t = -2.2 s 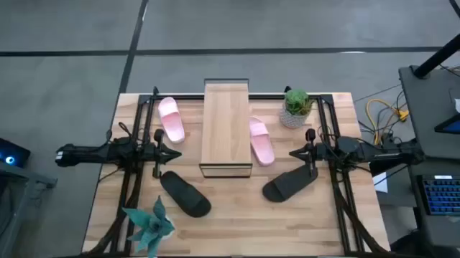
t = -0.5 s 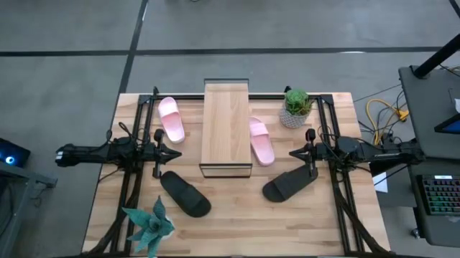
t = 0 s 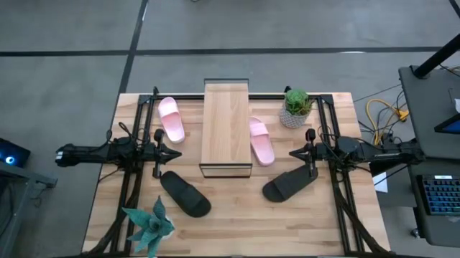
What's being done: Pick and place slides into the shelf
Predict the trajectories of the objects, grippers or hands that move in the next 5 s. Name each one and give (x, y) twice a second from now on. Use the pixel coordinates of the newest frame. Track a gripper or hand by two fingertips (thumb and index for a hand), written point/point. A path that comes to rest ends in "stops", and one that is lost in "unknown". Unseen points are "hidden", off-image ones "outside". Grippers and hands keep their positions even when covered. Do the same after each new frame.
robot's left gripper: (182, 155)/(182, 155) (182, 155)/(182, 155) (182, 155)/(182, 155) (182, 155)/(182, 155) (182, 155)/(182, 155) (182, 155)/(182, 155) (182, 146)/(181, 153) (182, 141)/(183, 152) stops
robot's right gripper: (289, 153)/(289, 153) (289, 153)/(289, 153) (289, 153)/(289, 153) (289, 153)/(289, 153) (289, 153)/(289, 153) (292, 149)/(292, 149) (290, 143)/(290, 138) (274, 141)/(276, 131) (268, 141)/(269, 133) (264, 136)/(265, 129) (263, 133)/(264, 127)

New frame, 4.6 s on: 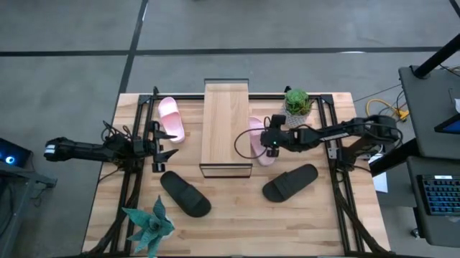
pink slide sandal: (261, 141) (262, 142) (264, 142) (271, 130) (266, 134) (250, 142) (246, 144) (248, 146) (247, 145) (247, 144) (246, 138)
robot's left gripper: (180, 139)/(181, 150) (180, 139)/(181, 150) (179, 139)/(181, 150) (181, 139)/(183, 151) (184, 144)/(187, 154) (205, 139)/(206, 149) (212, 128)/(213, 138) (210, 124)/(212, 134) (219, 133)/(220, 142) (224, 137)/(224, 141) (222, 134)/(222, 135)
robot's right gripper: (264, 135)/(265, 128) (263, 133)/(264, 127) (266, 130)/(266, 129) (276, 117)/(276, 117) (266, 123)/(266, 122) (243, 128)/(243, 128) (242, 130)/(242, 130) (244, 131)/(244, 131) (243, 131)/(243, 131) (243, 130)/(243, 130) (245, 122)/(245, 118)

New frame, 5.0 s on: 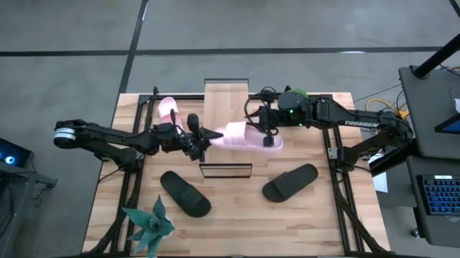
pink slide sandal: (246, 138) (243, 135) (243, 135) (241, 132) (243, 116) (237, 98) (230, 90) (227, 91) stops
human hand: outside outside outside outside outside (268, 257)/(264, 252) (247, 250)/(240, 245) (238, 243)/(229, 239) (235, 240)/(226, 236) (235, 239)/(226, 233) (238, 238)/(227, 230)
robot's left gripper: (222, 134)/(222, 135) (220, 131)/(221, 132) (220, 129)/(220, 130) (220, 127)/(220, 130) (206, 122)/(208, 134) (203, 126)/(204, 139) (187, 114)/(191, 127) (170, 105)/(176, 117) (165, 104)/(172, 116) (170, 105)/(176, 118) (172, 107)/(178, 119)
robot's right gripper: (245, 122)/(245, 118) (245, 129)/(242, 118) (239, 137)/(236, 128) (235, 133)/(235, 133) (236, 114)/(236, 114) (230, 94)/(230, 94) (220, 85)/(220, 85) (216, 91)/(216, 91) (217, 92)/(217, 92) (217, 91)/(216, 90) (219, 91)/(216, 87)

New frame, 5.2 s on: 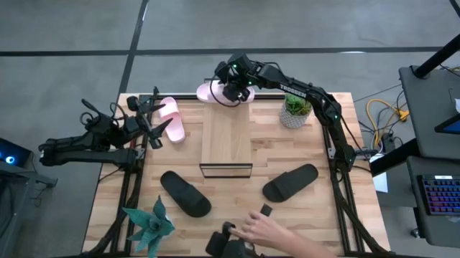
pink slide sandal: (171, 120) (171, 120) (171, 120) (171, 120) (171, 120) (171, 120) (171, 120) (171, 120) (166, 115) (164, 100) (171, 92)
human hand: (241, 239)/(229, 229) (258, 252)/(248, 237) outside outside outside outside outside outside outside outside outside
robot's left gripper: (173, 107)/(178, 120) (172, 106)/(179, 118) (170, 93)/(179, 104) (182, 101)/(189, 112) (167, 104)/(172, 114) (168, 110)/(172, 119) (167, 109)/(170, 118) (163, 109)/(165, 115) (160, 109)/(160, 109) (153, 90)/(153, 90) (163, 84)/(163, 84)
robot's right gripper: (223, 88)/(219, 84) (230, 80)/(228, 74) (236, 79)/(235, 73) (239, 83)/(239, 78) (243, 83)/(242, 77) (243, 82)/(242, 77) (243, 82)/(243, 77) (243, 82)/(243, 77) (243, 81)/(243, 77) (242, 81)/(242, 77) (228, 109)/(226, 106)

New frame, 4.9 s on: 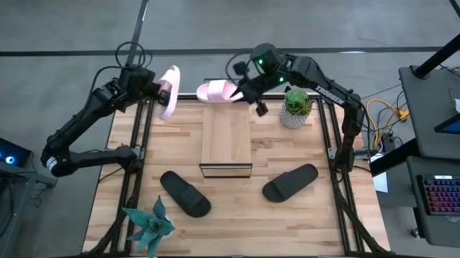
pink slide sandal: (168, 92) (181, 93) (198, 87) (210, 88) (212, 86) (213, 87) (211, 92) (215, 89) (217, 87) (216, 87) (224, 85)
robot's left gripper: (160, 84)/(160, 84) (174, 86)/(174, 86) (191, 77)/(191, 77) (204, 78)/(204, 78) (205, 76)/(205, 76) (209, 75)/(209, 75) (209, 79)/(209, 79) (213, 73)/(213, 73) (215, 72)/(215, 72) (217, 73)/(217, 73) (213, 70)/(216, 79)
robot's right gripper: (232, 103)/(230, 100) (221, 130)/(218, 126) (212, 129)/(204, 120) (210, 118)/(202, 109) (211, 111)/(204, 102) (212, 110)/(206, 100) (221, 102)/(215, 91) (222, 103)/(216, 92) (219, 100)/(213, 90) (215, 96)/(214, 93) (221, 92)/(220, 90)

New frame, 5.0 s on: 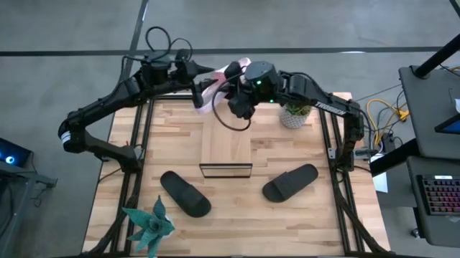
pink slide sandal: (224, 85) (233, 104) (238, 119) (233, 122) (230, 121) (225, 114) (218, 106) (212, 98) (217, 103) (226, 104) (227, 101)
robot's left gripper: (213, 70)/(216, 79) (191, 74)/(195, 87) (185, 92)/(190, 105) (197, 105)/(201, 116) (205, 105)/(211, 115) (209, 113)/(212, 119) (206, 107)/(207, 109) (191, 102)/(192, 104) (192, 109)/(193, 110) (205, 112)/(205, 113) (208, 113)/(208, 114)
robot's right gripper: (221, 92)/(220, 90) (234, 106)/(233, 103) (248, 121)/(246, 119) (242, 124)/(241, 121) (239, 123)/(238, 120) (239, 123)/(237, 121) (235, 115)/(231, 107) (232, 85)/(230, 75) (242, 93)/(240, 84) (230, 102)/(226, 91) (237, 102)/(233, 91)

